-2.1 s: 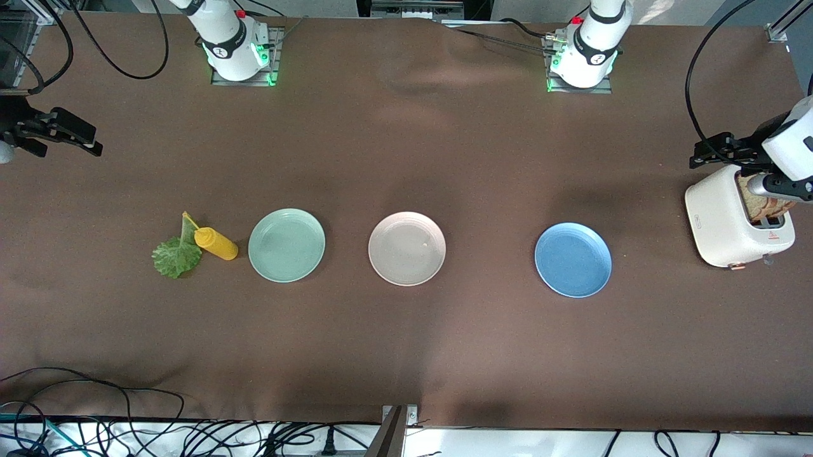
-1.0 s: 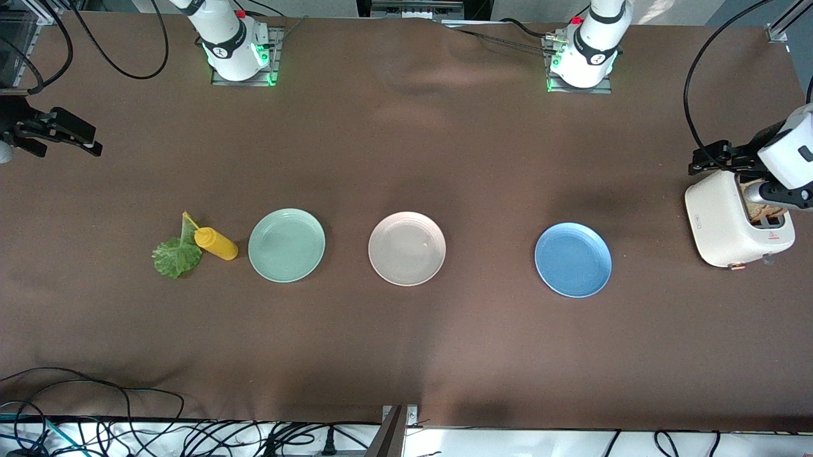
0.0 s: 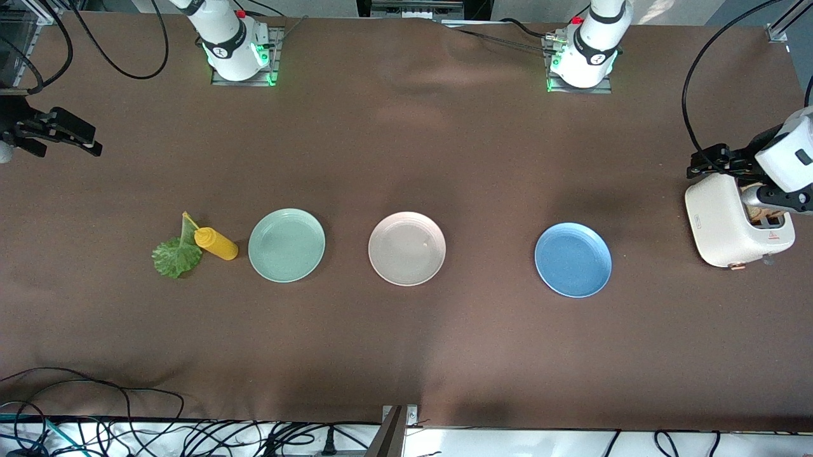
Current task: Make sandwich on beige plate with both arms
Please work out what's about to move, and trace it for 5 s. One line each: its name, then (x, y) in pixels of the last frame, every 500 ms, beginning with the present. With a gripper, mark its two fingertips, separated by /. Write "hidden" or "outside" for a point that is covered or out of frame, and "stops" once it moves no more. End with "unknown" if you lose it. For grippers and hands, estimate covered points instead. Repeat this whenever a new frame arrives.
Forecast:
robot's left gripper: (689, 173)/(737, 181) (700, 174)/(747, 180) (695, 173)/(742, 181) (693, 174)/(740, 182) (722, 180)/(769, 183) (754, 185)/(797, 185) (756, 190)/(795, 189) (746, 193)/(779, 192) (737, 193)/(768, 193) (749, 191)/(755, 192) (771, 175)/(775, 176)

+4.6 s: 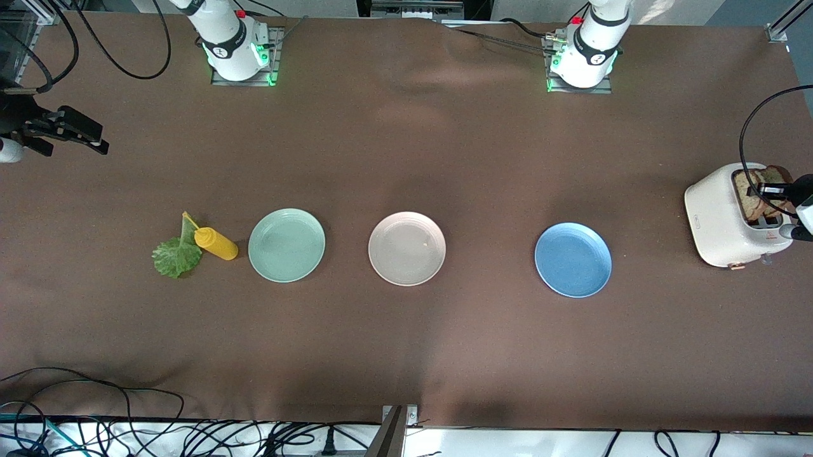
bread slice: (751, 197) (760, 185) (732, 185) (639, 218) (561, 239) (497, 245) (440, 238) (415, 240) (407, 246) stops
robot's left gripper: (749, 191)/(755, 192) (777, 171)/(781, 172) (751, 173)/(754, 174) (653, 204)/(656, 205) (563, 232)/(566, 233) (512, 239)/(514, 239) (447, 226)/(450, 226) (420, 230)/(422, 230) (415, 241)/(417, 241) (411, 243)/(413, 243) (409, 246)/(421, 244)

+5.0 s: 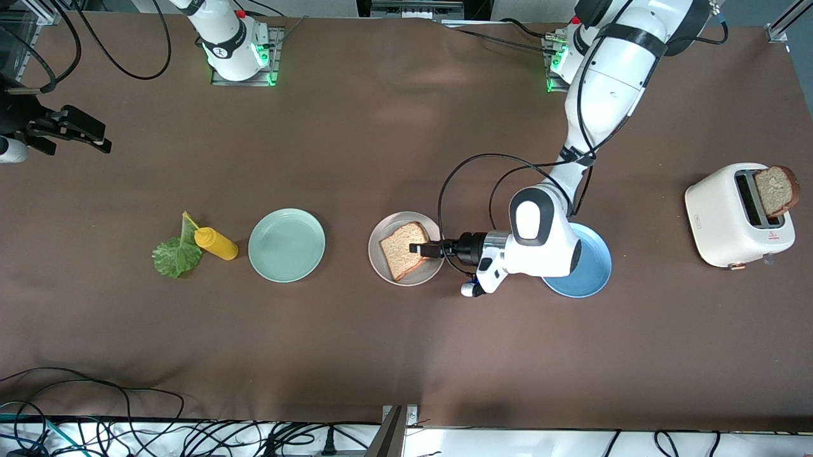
green lettuce leaf: (178, 254) (178, 254) (178, 254) (178, 254) (178, 254) (178, 254) (178, 254) (178, 254) (174, 257) (159, 259) (137, 250)
robot's left gripper: (409, 247)/(422, 244) (437, 265)/(454, 259) (481, 276)/(498, 270) (565, 261)/(588, 259) (622, 238)/(651, 239) (663, 213)/(701, 216) (679, 188)/(720, 190) (684, 179)/(726, 180) (681, 177)/(723, 174) stops
robot's right gripper: (55, 150)/(107, 148) (55, 150)/(106, 148) (55, 150)/(107, 149) (70, 165)/(121, 163) (90, 192)/(134, 193) (124, 214)/(162, 215) (150, 224)/(183, 226) (165, 225)/(190, 227) (178, 228)/(179, 229) (160, 230)/(161, 230) (125, 212)/(126, 212)

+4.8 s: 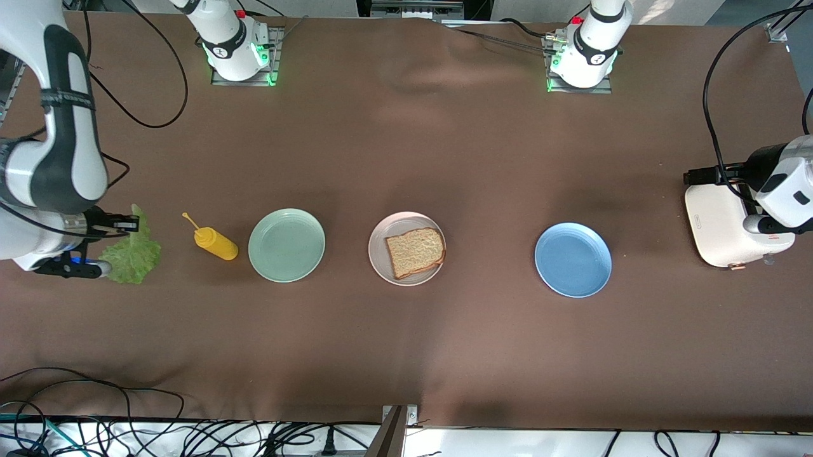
green lettuce leaf: (132, 253) (155, 244) (265, 244) (362, 251) (393, 249) (401, 244) stops
robot's left gripper: (685, 178)/(730, 174) (669, 179)/(719, 179) (670, 172)/(719, 172) (687, 175)/(737, 173) (704, 173)/(753, 169) (701, 171)/(749, 167) (693, 166)/(738, 163) (708, 162)/(753, 158) (726, 167)/(773, 163) (714, 167)/(763, 164) (703, 166)/(752, 165)
robot's right gripper: (133, 219)/(134, 219) (157, 208)/(158, 209) (275, 212)/(276, 212) (389, 229)/(390, 230) (419, 235)/(419, 236) (423, 227)/(429, 236) (411, 222)/(430, 248) (391, 212)/(413, 239) (336, 207)/(368, 228) (239, 195)/(278, 205) (163, 189)/(201, 182)

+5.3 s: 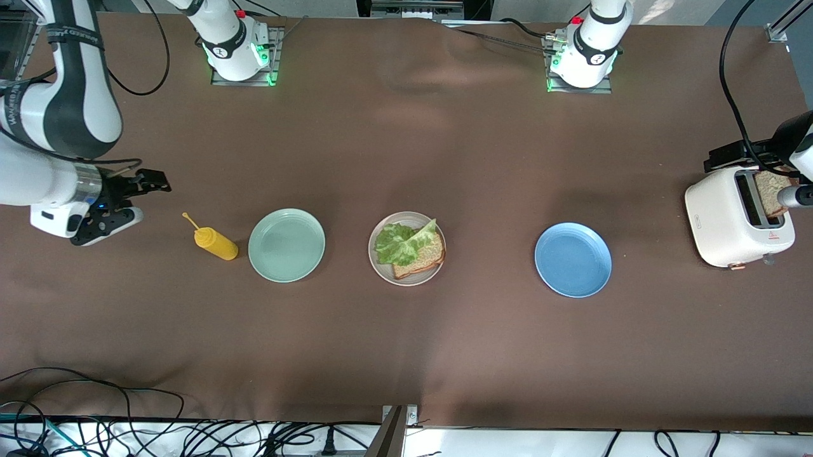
yellow mustard bottle: (215, 241) (215, 241) (215, 241) (215, 241) (215, 241) (216, 241) (218, 240) (218, 240) (213, 246) (218, 254) (231, 261)
robot's left gripper: (707, 166)/(757, 165) (706, 169)/(756, 167) (708, 172)/(756, 169) (706, 172)/(754, 169) (704, 169)/(751, 166) (709, 168)/(756, 164) (709, 171)/(756, 167) (696, 170)/(743, 169) stops
robot's right gripper: (131, 204)/(167, 188) (118, 224)/(146, 199) (141, 250)/(160, 221) (175, 256)/(187, 225) (201, 250)/(206, 217) (209, 252)/(214, 219) (220, 252)/(224, 226) (222, 249)/(225, 237) (221, 248)/(222, 244) (217, 255)/(217, 254) (236, 264)/(236, 263)

